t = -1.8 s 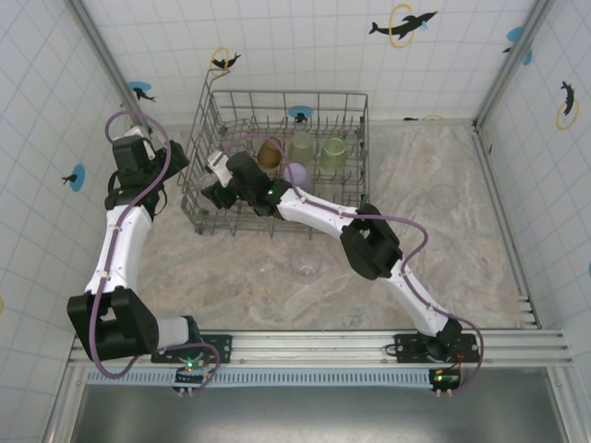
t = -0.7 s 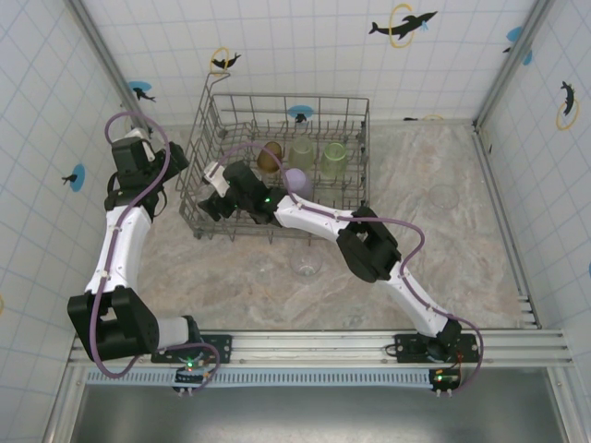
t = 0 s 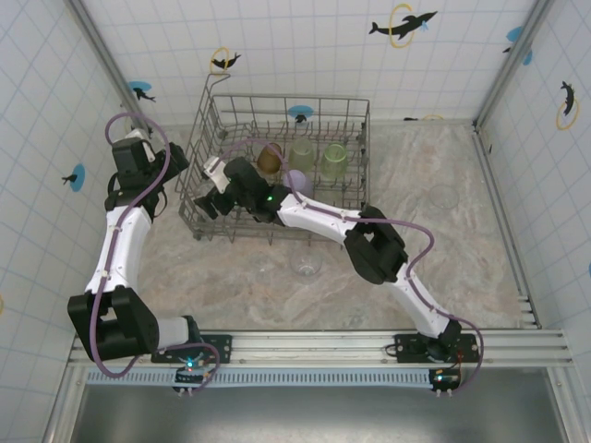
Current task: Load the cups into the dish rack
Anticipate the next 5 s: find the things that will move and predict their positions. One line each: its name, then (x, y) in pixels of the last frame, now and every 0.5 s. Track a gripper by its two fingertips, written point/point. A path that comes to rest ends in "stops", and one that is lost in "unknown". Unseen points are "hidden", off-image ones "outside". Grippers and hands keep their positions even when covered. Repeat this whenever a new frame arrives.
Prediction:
pale green cup: (302, 154) (302, 154) (302, 154) hidden (302, 154) (302, 154) (302, 154) (302, 154) (301, 152) (298, 142) (298, 142)
bright green cup: (334, 161) (334, 161) (334, 161) (334, 161) hidden hidden (334, 161) (334, 161) (334, 158) (330, 147) (330, 147)
lavender cup: (297, 186) (297, 186) hidden (297, 186) (297, 186) (297, 186) (297, 186) (297, 186) (297, 183) (296, 173) (296, 173)
robot's left gripper: (153, 167)/(180, 149) (152, 167)/(178, 149) (153, 166)/(179, 148) (157, 165)/(181, 145) (169, 160)/(193, 140) (184, 157)/(208, 139) (194, 155)/(219, 138) stops
robot's right gripper: (196, 201)/(217, 177) (201, 194)/(224, 171) (221, 170)/(248, 149) (268, 152)/(302, 136) (307, 175)/(343, 165) (334, 200)/(369, 194) (331, 227)/(360, 222) (333, 243)/(359, 239) (337, 240)/(361, 238) (335, 223)/(358, 221) (312, 246)/(335, 242)

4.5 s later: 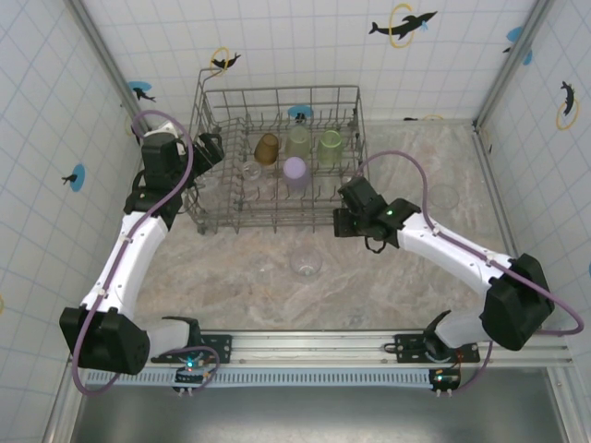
clear faceted tumbler: (306, 263) (306, 263) (306, 263) (306, 259) (327, 251) (349, 243) (352, 215) (356, 188) (335, 168) (308, 149) (290, 136)
robot's left gripper: (194, 155)/(219, 137) (193, 155)/(219, 137) (193, 155)/(218, 137) (189, 156)/(215, 138) (189, 157)/(215, 139) (189, 157)/(216, 139) (191, 157)/(217, 140) (191, 156)/(217, 138) (194, 146)/(221, 130) (209, 140)/(233, 124) (227, 128)/(243, 109)
robot's right gripper: (335, 222)/(359, 221) (312, 246)/(335, 242) (314, 254)/(328, 251) (316, 256)/(318, 255) (326, 254)/(328, 253) (357, 242)/(359, 242) (386, 228)/(388, 228) (380, 190)/(382, 190) (353, 169)/(355, 169) (325, 143)/(327, 144) (308, 140)/(309, 141)

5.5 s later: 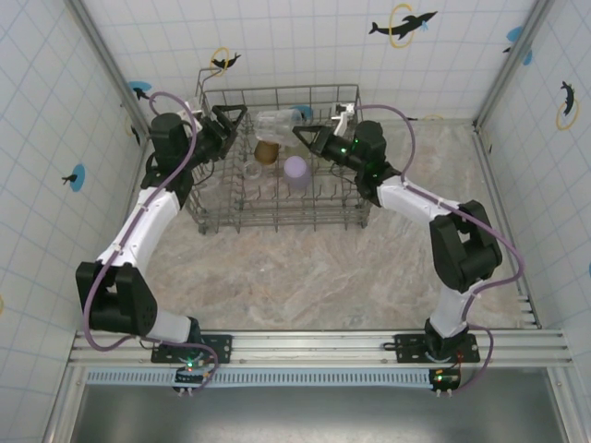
clear faceted tumbler: (278, 126) (266, 134) (260, 131) (255, 128) (257, 128) (245, 131) (221, 141) (210, 150) (211, 157) hidden hidden
robot's left gripper: (237, 131)/(246, 109) (241, 134)/(246, 110) (243, 136)/(246, 113) (243, 131)/(244, 115) (244, 131)/(246, 115) (224, 118)/(237, 107) (201, 132)/(222, 126) (194, 137)/(216, 132) (205, 133)/(227, 133) (212, 135)/(233, 143) (210, 143)/(232, 149)
robot's right gripper: (295, 128)/(295, 129) (283, 136)/(283, 137) (277, 128)/(277, 129) (268, 132)/(268, 132) (266, 131)/(268, 133) (279, 133)/(286, 138) (291, 146)/(303, 149) (303, 156)/(317, 157) (311, 159)/(326, 160) stops

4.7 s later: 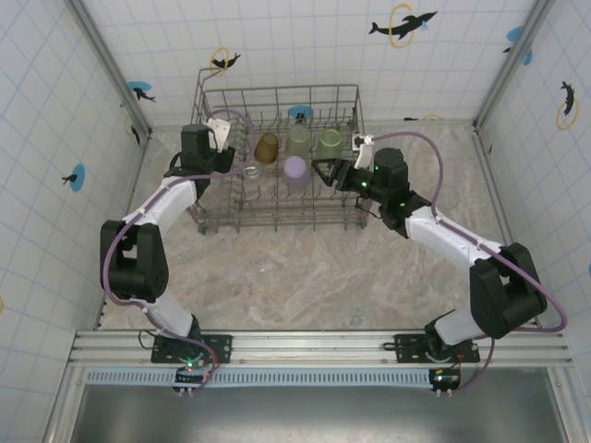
clear faceted tumbler: hidden hidden hidden hidden hidden hidden hidden hidden (232, 148) (246, 145) (257, 143)
robot's left gripper: (210, 141)/(231, 148) (209, 143)/(231, 149) (209, 143)/(230, 148) (208, 144)/(230, 149) (210, 141)/(231, 146) (218, 143)/(239, 147) (217, 143)/(238, 147) (211, 146)/(233, 150) (214, 134)/(236, 135) (226, 132)/(246, 131) (243, 134)/(257, 127)
robot's right gripper: (314, 162)/(328, 164) (313, 161)/(328, 164) (313, 160)/(327, 163) (313, 160)/(327, 163) (313, 160)/(327, 163) (313, 160)/(327, 163) (311, 161)/(325, 164) (305, 162)/(319, 164) (296, 162)/(314, 161) (285, 169)/(301, 169) (282, 160)/(293, 163)

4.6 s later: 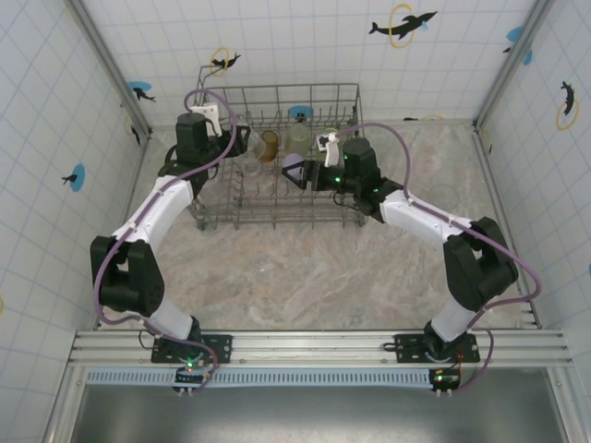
clear faceted tumbler: (249, 145) (259, 143) (270, 140) (272, 134) (273, 138) (274, 139) (262, 130) (250, 121) (237, 124) (223, 145) (214, 162)
robot's left gripper: (229, 133)/(248, 129) (245, 136)/(257, 127) (252, 136)/(259, 126) (255, 131)/(261, 120) (259, 139)/(263, 129) (262, 144)/(263, 134) (265, 145)/(266, 137) (240, 115)/(250, 109) (222, 125)/(245, 126) (205, 134)/(227, 141) (207, 150)/(228, 158)
robot's right gripper: (283, 170)/(300, 171) (282, 154)/(293, 158) (278, 139)/(280, 141) (280, 135)/(280, 135) (283, 141)/(283, 141) (282, 140)/(281, 140) (279, 140)/(278, 141) (296, 140)/(301, 142) (304, 155)/(316, 154) (311, 167)/(328, 164) (315, 174)/(333, 171)

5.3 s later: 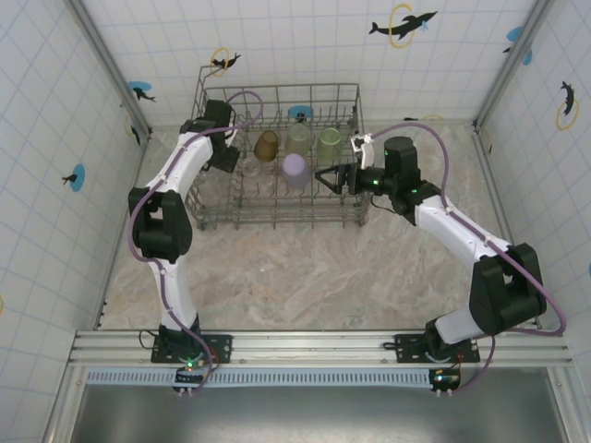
clear plastic cup: (441, 198) (441, 198) (441, 198) hidden hidden hidden (440, 197) (428, 176) (394, 146) (356, 135) (325, 128)
robot's left gripper: (208, 158)/(229, 166) (204, 155)/(231, 164) (199, 145)/(230, 154) (200, 118)/(235, 121) (231, 135)/(259, 132) (242, 135)/(265, 128) (242, 138)/(266, 131) (239, 140)/(263, 132) (236, 140)/(261, 130) (237, 135)/(261, 123) (246, 135)/(267, 122)
robot's right gripper: (316, 174)/(334, 171) (317, 175)/(335, 171) (315, 175)/(333, 171) (343, 160)/(371, 164) (399, 167)/(433, 176) (416, 186)/(437, 191) (428, 196)/(428, 196) (422, 175)/(423, 175) (392, 134)/(393, 135) (351, 124)/(352, 124) (326, 125)/(327, 125)

